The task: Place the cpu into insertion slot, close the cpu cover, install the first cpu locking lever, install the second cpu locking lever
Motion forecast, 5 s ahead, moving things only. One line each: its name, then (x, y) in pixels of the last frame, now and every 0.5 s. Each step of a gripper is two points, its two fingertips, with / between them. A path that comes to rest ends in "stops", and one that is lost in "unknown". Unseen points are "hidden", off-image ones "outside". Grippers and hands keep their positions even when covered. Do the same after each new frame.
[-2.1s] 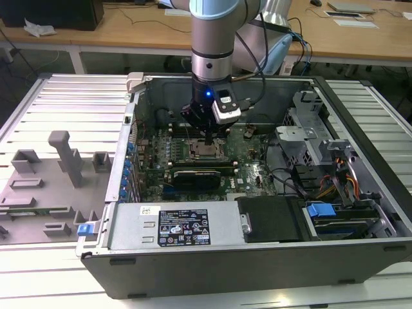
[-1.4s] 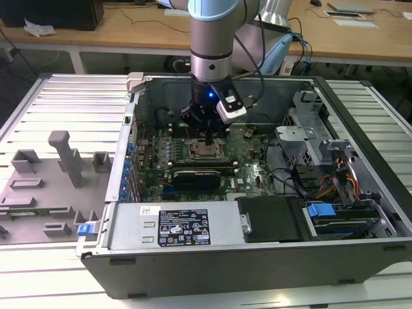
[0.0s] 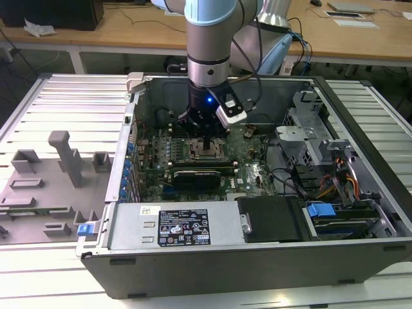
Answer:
gripper: (207, 147)/(207, 147) (206, 147)/(206, 147) (204, 147)/(204, 147) (201, 147)/(201, 147) (198, 147)/(198, 147) (196, 147)/(196, 147) (195, 147)/(195, 147) (195, 148)/(195, 148) (196, 148)/(196, 148) stops

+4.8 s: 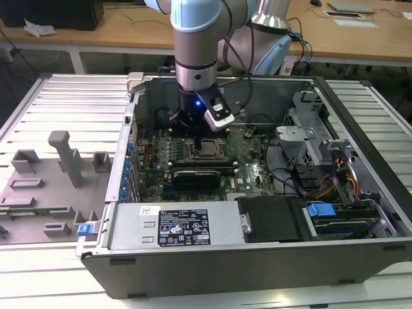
gripper: (198, 148)/(198, 148) (198, 147)/(198, 147) (199, 145)/(198, 145) (199, 143)/(198, 143) (200, 143)/(199, 143) (205, 143)/(205, 143) (208, 143)/(207, 143) (208, 142)/(208, 142) (208, 137)/(208, 137) stops

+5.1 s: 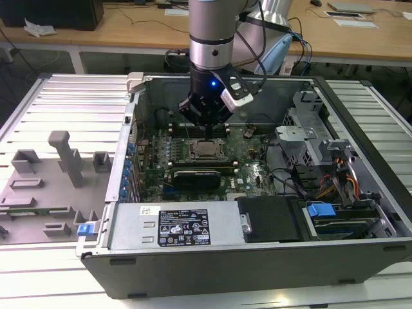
gripper: (208, 137)/(208, 137) (208, 137)/(208, 137) (208, 137)/(208, 137) (205, 137)/(204, 137) (198, 137)/(197, 137) (190, 137)/(190, 137) (183, 137)/(183, 137) (182, 136)/(182, 136) (182, 132)/(182, 132) (180, 130)/(180, 130) (179, 123)/(179, 123)

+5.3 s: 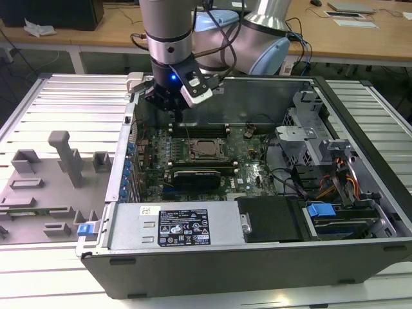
metal CPU locking lever: (187, 131) (189, 131) (199, 133) (203, 134) stops
gripper: (179, 120)/(179, 120) (185, 120)/(185, 120) (196, 121)/(196, 121) (203, 121)/(203, 121) (204, 122)/(203, 122) (206, 124)/(206, 124) (208, 125)/(208, 125) (208, 128)/(208, 128) stops

